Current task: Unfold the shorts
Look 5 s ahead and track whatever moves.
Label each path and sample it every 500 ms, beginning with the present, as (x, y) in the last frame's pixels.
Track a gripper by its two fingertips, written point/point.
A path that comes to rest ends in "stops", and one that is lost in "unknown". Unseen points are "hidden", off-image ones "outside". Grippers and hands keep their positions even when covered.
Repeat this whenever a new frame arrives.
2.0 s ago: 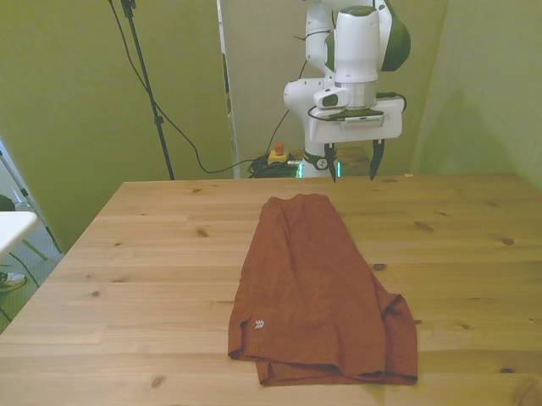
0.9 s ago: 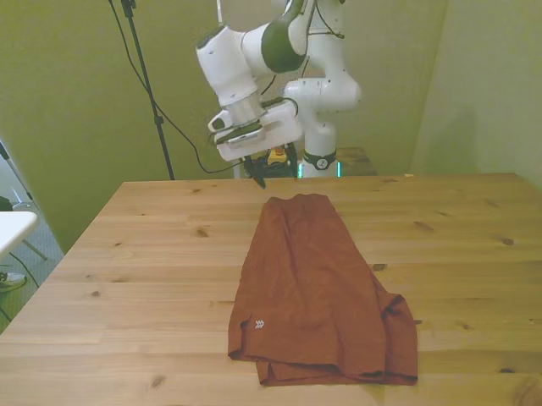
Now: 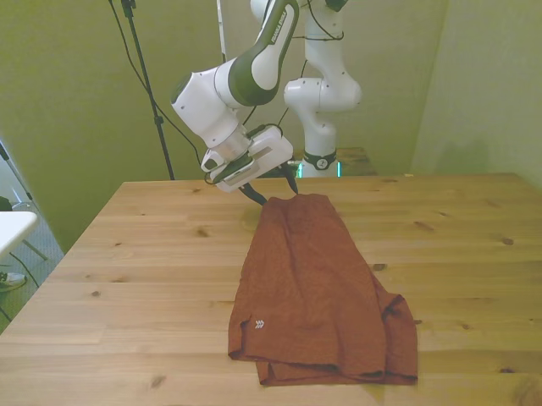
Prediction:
rust-orange shorts: (317, 297) (317, 297) (317, 297) (317, 296) (320, 296) (325, 297) (330, 298) (333, 299) stops
gripper: (268, 203)/(294, 191) (273, 209)/(296, 196) (277, 208)/(290, 201) (283, 205)/(286, 203) (306, 191)/(306, 191) (344, 187)/(344, 187) (373, 188)/(373, 188) (406, 197)/(411, 195) (437, 212)/(456, 200) (362, 220)/(408, 212) (256, 239)/(293, 246)

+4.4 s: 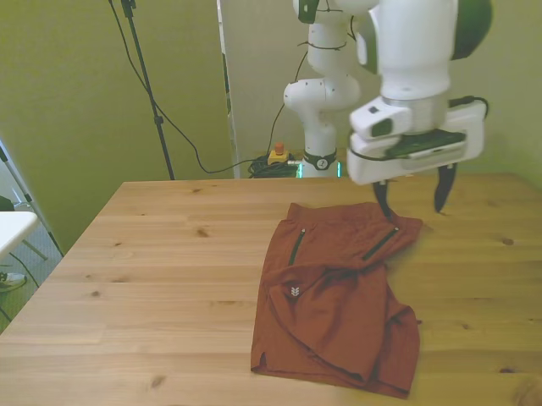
rust-orange shorts: (335, 299) (335, 299) (335, 299) (335, 299) (335, 299) (335, 299) (335, 299) (335, 299) (335, 299) (345, 298) (367, 300)
gripper: (392, 218)/(433, 208) (262, 233)/(302, 237) (265, 274)/(293, 287) (282, 258)/(310, 269) (278, 266)/(305, 277) (278, 278)/(307, 285) (280, 284)/(296, 288) (286, 288)/(290, 289) (324, 273)/(324, 273) (426, 267)/(426, 267) (505, 284)/(505, 284)

